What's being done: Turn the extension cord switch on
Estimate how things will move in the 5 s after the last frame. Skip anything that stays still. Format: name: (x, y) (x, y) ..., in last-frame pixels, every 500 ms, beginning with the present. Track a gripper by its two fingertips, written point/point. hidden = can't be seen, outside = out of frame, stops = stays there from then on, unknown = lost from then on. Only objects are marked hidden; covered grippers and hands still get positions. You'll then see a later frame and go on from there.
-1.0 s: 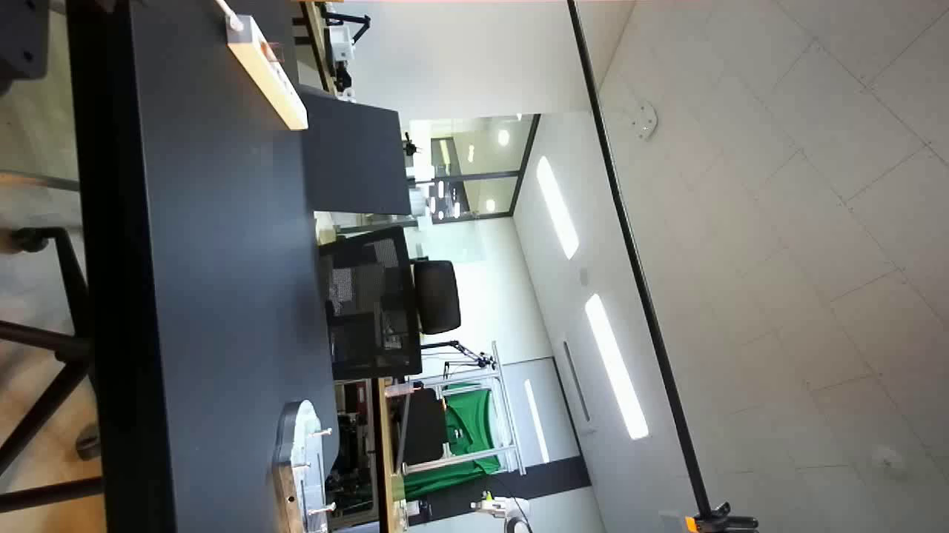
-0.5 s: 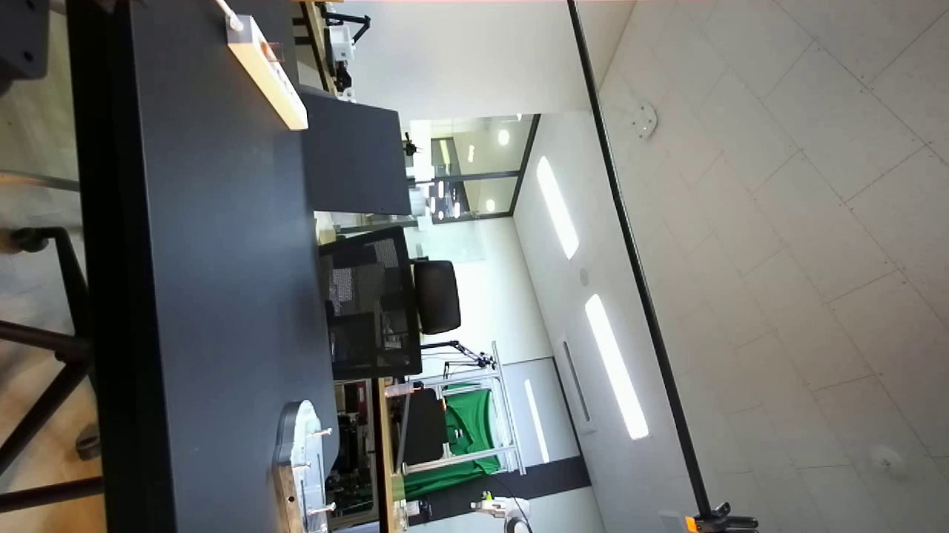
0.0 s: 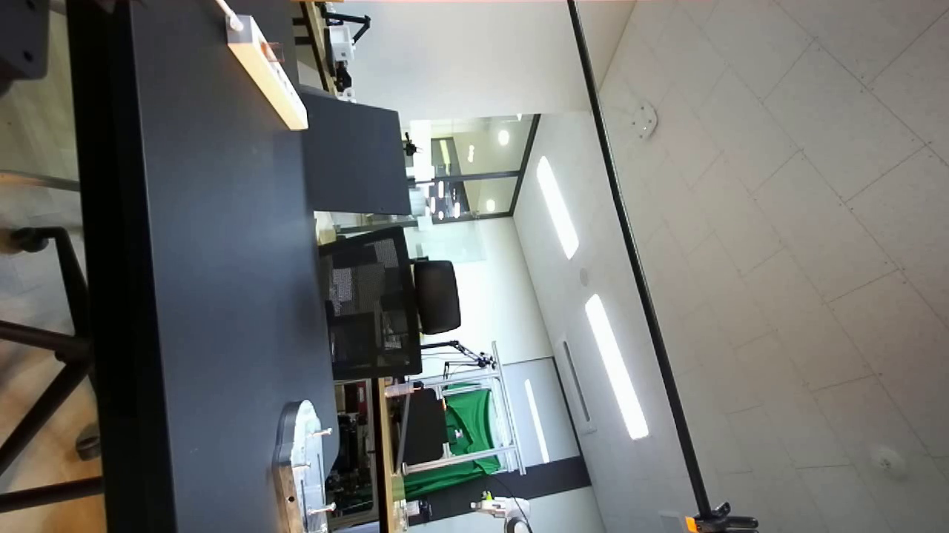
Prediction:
black robot gripper: outside (484, 19)/(484, 14) (385, 18)/(381, 4) (324, 20)/(321, 13) (320, 22)/(319, 16) (318, 23)/(316, 17) (304, 27)/(303, 22) (291, 32)/(290, 27) (277, 34)/(276, 30) (261, 35)/(260, 31) (264, 44)/(264, 40)

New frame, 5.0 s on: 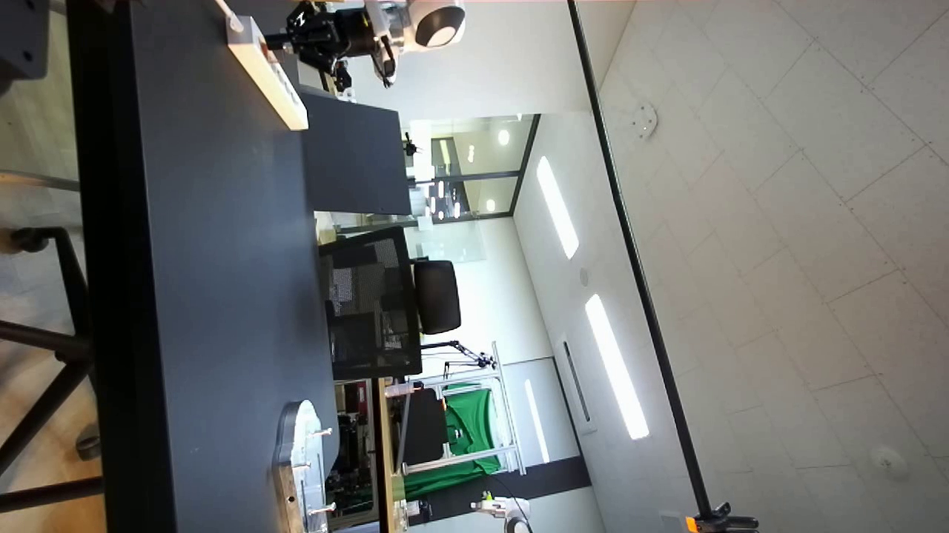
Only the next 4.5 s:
white power strip: (267, 71) (267, 74) (267, 74) (267, 76) (268, 78) (268, 84) (267, 102) stops
black robot gripper: (264, 44)/(264, 40) (264, 47)/(264, 43) (261, 49)/(260, 44) (261, 52)/(261, 48) (262, 56)/(263, 52) (262, 64)/(264, 59) (265, 82)/(267, 78) (286, 78)/(287, 74) (327, 64)/(329, 61) (352, 75)/(352, 56)

